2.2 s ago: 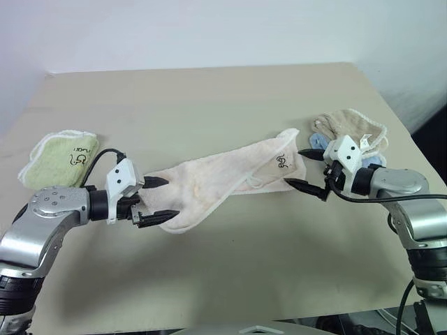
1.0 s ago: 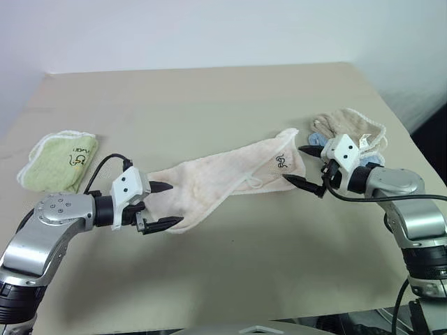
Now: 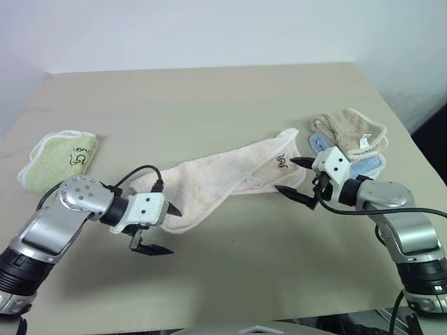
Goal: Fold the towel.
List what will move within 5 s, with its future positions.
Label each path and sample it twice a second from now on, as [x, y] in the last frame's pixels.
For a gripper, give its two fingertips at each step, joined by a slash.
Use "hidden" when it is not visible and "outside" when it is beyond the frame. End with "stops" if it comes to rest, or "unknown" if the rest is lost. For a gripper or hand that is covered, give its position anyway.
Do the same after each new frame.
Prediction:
pink towel: [219, 178] [219, 178] [219, 178] [215, 178] [212, 177] [210, 177] [216, 174] [211, 99] [209, 131] [205, 165] [202, 158]
left gripper: [182, 216]/[174, 253] [186, 220]/[182, 241] [184, 224]/[186, 230] [174, 225]/[175, 231] [163, 226]/[164, 232] [160, 223]/[162, 229] [157, 187]/[159, 191] [112, 75]/[113, 78] [109, 123]/[111, 127] [109, 172]/[111, 175] [110, 151]/[111, 153]
right gripper: [290, 160]/[275, 186] [294, 159]/[278, 185] [297, 154]/[281, 180] [296, 134]/[285, 162] [295, 114]/[288, 144] [286, 123]/[286, 137] [289, 124]/[290, 130] [324, 48]/[323, 54] [317, 118]/[315, 123] [306, 177]/[305, 182] [303, 155]/[301, 159]

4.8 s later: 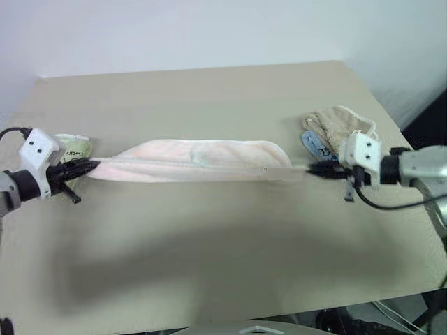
pink towel: [200, 161] [206, 154] [206, 154] [206, 154] [206, 154] [206, 154] [204, 155] [201, 155] [200, 156] [207, 155] [220, 155]
left gripper: [98, 161]/[100, 163] [126, 136]/[129, 137] [126, 133]/[139, 147] [100, 124]/[131, 135] [133, 131]/[155, 154] [154, 138]/[172, 162] [160, 140]/[177, 165] [162, 142]/[179, 167] stops
right gripper: [308, 166]/[307, 171] [295, 137]/[293, 142] [302, 129]/[292, 149] [335, 130]/[309, 147] [269, 164]/[268, 169] [282, 156]/[290, 175] [281, 151]/[289, 175] [275, 147]/[281, 173] [275, 146]/[279, 169] [288, 153]/[291, 160] [294, 138]/[297, 147]

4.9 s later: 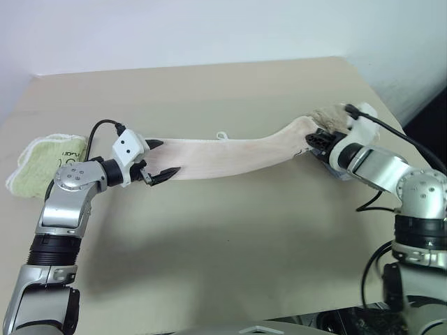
pink towel: [223, 155] [207, 156] [200, 157] [200, 157] [200, 157] [200, 157] [203, 156] [196, 154] [195, 155] [206, 157] [208, 159]
left gripper: [164, 142]/[181, 167] [167, 143]/[183, 168] [163, 146]/[181, 167] [153, 147]/[175, 162] [154, 153]/[167, 166] [157, 159]/[158, 172] [159, 154]/[157, 162] [131, 138]/[134, 144] [160, 113]/[160, 118] [218, 149]/[219, 153] [233, 145]/[249, 156]
right gripper: [306, 137]/[309, 146] [248, 142]/[247, 152] [231, 138]/[222, 153] [241, 135]/[232, 146] [242, 130]/[236, 139] [242, 124]/[238, 132] [252, 126]/[248, 134] [270, 149]/[266, 156] [277, 155]/[273, 161] [281, 151]/[277, 157] [281, 147]/[276, 154]

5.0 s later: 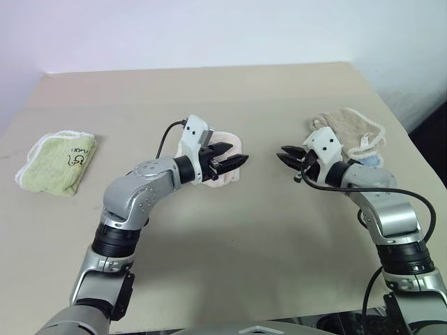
pink towel: [208, 159] [208, 159] [205, 160] [204, 160] [203, 160] [207, 161] [215, 161] [213, 154] [91, 105] [57, 139] [50, 155]
left gripper: [233, 145]/[249, 156] [173, 120]/[197, 137] [193, 149]/[195, 151] [188, 152]/[186, 157] [183, 154]/[178, 164] [193, 159]/[187, 167] [205, 161]/[201, 166] [201, 154]/[198, 158] [81, 103]/[84, 108] [53, 143]/[55, 148] [33, 164]/[35, 175]
right gripper: [281, 147]/[276, 154] [249, 133]/[247, 136] [217, 148]/[215, 150] [229, 140]/[228, 143] [241, 132]/[240, 135] [245, 131]/[244, 134] [246, 130]/[244, 134] [247, 129]/[246, 133] [251, 126]/[249, 130] [250, 127]/[248, 130] [250, 130]/[249, 134]

